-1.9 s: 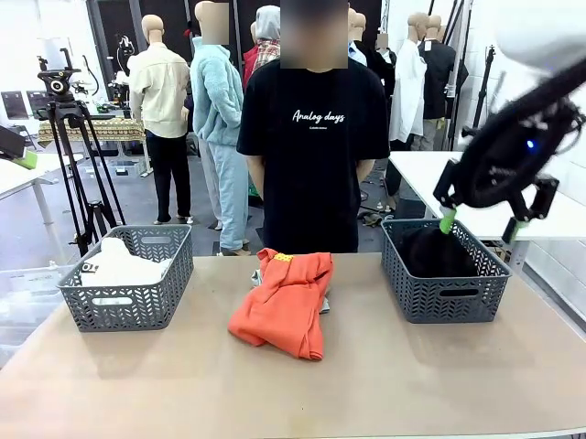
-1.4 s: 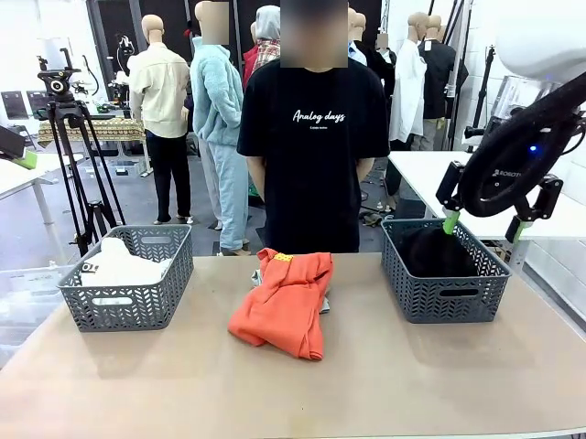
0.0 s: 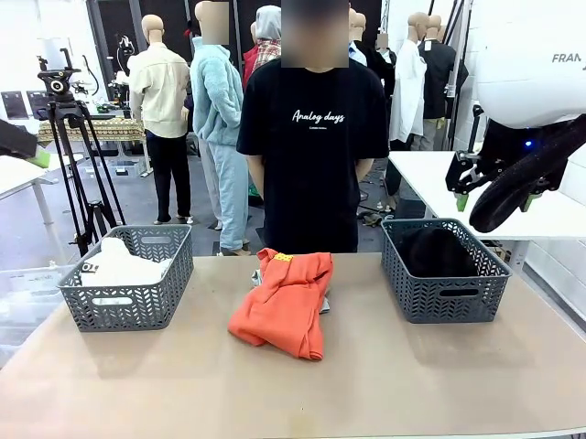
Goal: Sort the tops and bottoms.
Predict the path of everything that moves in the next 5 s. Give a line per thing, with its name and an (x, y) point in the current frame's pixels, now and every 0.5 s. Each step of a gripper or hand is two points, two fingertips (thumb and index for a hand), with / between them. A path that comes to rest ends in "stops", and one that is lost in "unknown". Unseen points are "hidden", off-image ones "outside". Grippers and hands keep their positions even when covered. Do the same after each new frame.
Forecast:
robot's left gripper: (42, 161)/outside (142, 172)/(97, 170) (144, 182)/(100, 180) (263, 234)/(225, 221) (286, 234)/(251, 225) (288, 237)/(251, 232) (289, 245)/(254, 243) (293, 244)/(258, 242) (296, 272)/(264, 268) (298, 268)/(266, 266) (298, 273)/(266, 272)

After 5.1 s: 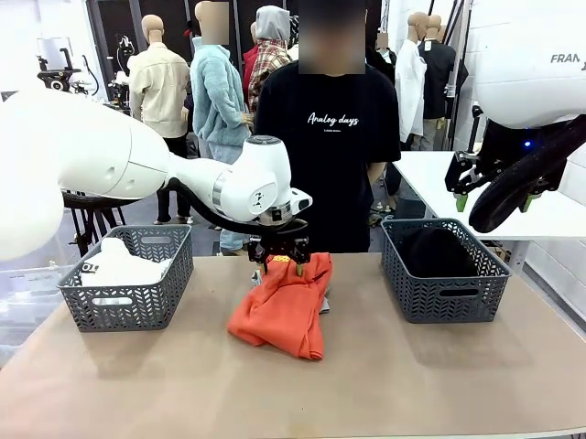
orange sweatshirt: (283, 305) (281, 305) (280, 304) (279, 303) (280, 302) (270, 259) (263, 228) (251, 186) (254, 167) (262, 174) (263, 174)
robot's left gripper: (297, 273)/(265, 272) (291, 276)/(265, 275) (283, 282)/(273, 282) (279, 280)/(275, 280) (277, 276)/(273, 276) (268, 185)/(264, 185) (264, 172)/(260, 172) (251, 134)/(246, 134) (255, 91)/(249, 91) (268, 117)/(263, 116) (266, 111)/(261, 111)

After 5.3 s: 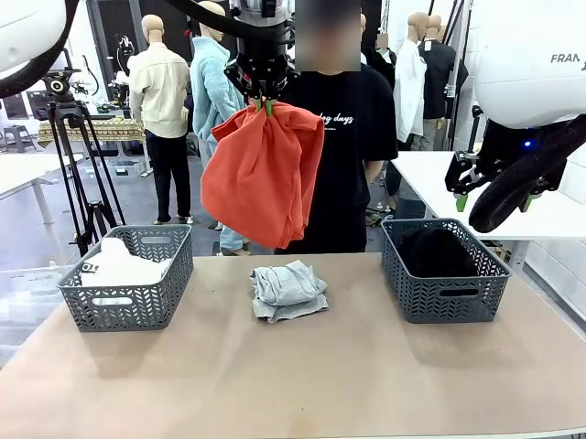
orange sweatshirt: (263, 174) (263, 174) (263, 174) (263, 174) (263, 174) (263, 174) (234, 148) (186, 148) (153, 147) (136, 160) (124, 178)
human hand: outside outside (187, 200)/(177, 204) (171, 197)/(161, 208) (155, 194)/(146, 212) (152, 191)/(142, 209) (148, 186)/(139, 204) (146, 184)/(137, 201) outside outside (244, 216)/(238, 224)
robot's left gripper: (266, 112)/(261, 111) (266, 112)/(261, 111) (266, 112)/(261, 111) (266, 112)/(261, 111) (266, 112)/(261, 111) (266, 112)/(261, 112) (236, 87)/(231, 87) (168, 81)/(162, 81) (170, 86)/(165, 86) (122, 100)/(117, 100) (119, 124)/(114, 124)

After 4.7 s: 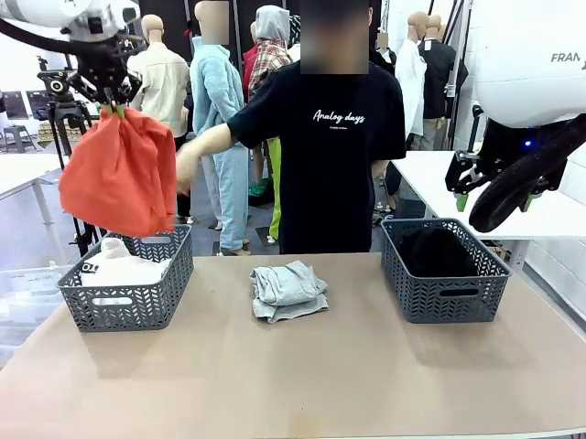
orange sweatshirt: (120, 173) (126, 181) (127, 215) (124, 225) (121, 235) (120, 243) (121, 248) (123, 254) stops
human hand: (186, 192)/(177, 199) (282, 231)/(278, 241) outside outside outside outside outside outside outside outside outside
robot's left gripper: (119, 116)/(114, 116) (121, 124)/(116, 124) (120, 163)/(115, 163) (101, 193)/(96, 194) (102, 193)/(97, 194) (118, 219)/(114, 219) (125, 251)/(120, 251) (125, 254)/(121, 254) (128, 252)/(118, 253) (136, 246)/(108, 249) (138, 234)/(101, 239)

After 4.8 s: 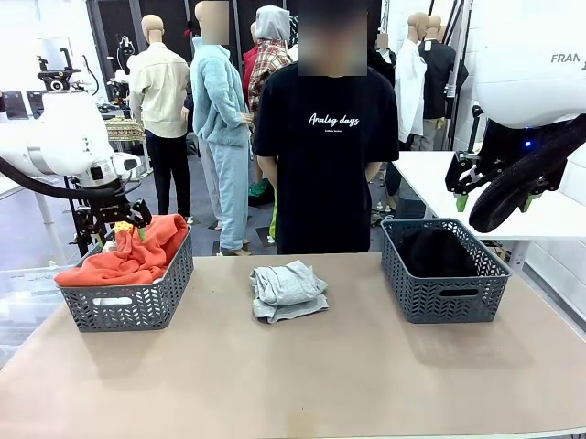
robot's left gripper: (139, 240)/(103, 244) (137, 234)/(100, 239) (138, 237)/(101, 241) (138, 237)/(101, 241) (136, 235)/(99, 239) (124, 215)/(89, 215) (113, 191)/(80, 190) (134, 208)/(104, 204) (155, 266)/(128, 249) (151, 250)/(124, 233) (153, 253)/(126, 236)
robot's right gripper: (518, 211)/(461, 209) (518, 211)/(461, 209) (518, 211)/(461, 209) (518, 211)/(461, 209) (518, 211)/(461, 209) (518, 211)/(461, 209) (518, 211)/(461, 209) (518, 211)/(461, 209) (518, 211)/(461, 209) (518, 211)/(461, 209) (471, 158)/(418, 165)

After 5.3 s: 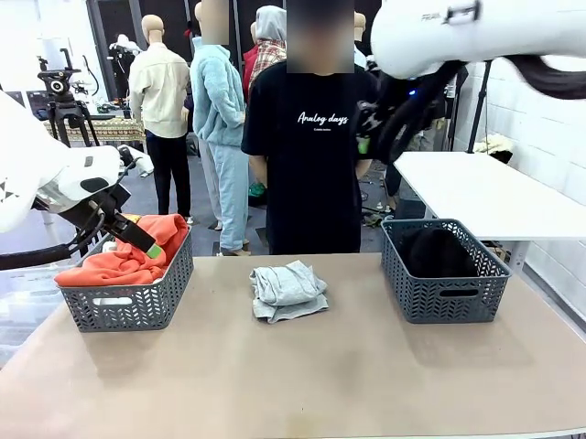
robot's right gripper: (409, 148)/(367, 151) (363, 171)/(329, 168) (358, 177)/(325, 173) (316, 227)/(287, 226) (312, 228)/(282, 228) (304, 255)/(271, 257) (316, 277)/(282, 276) (311, 269)/(278, 265) (312, 277)/(279, 276) (307, 281)/(280, 281) (300, 284)/(290, 284)

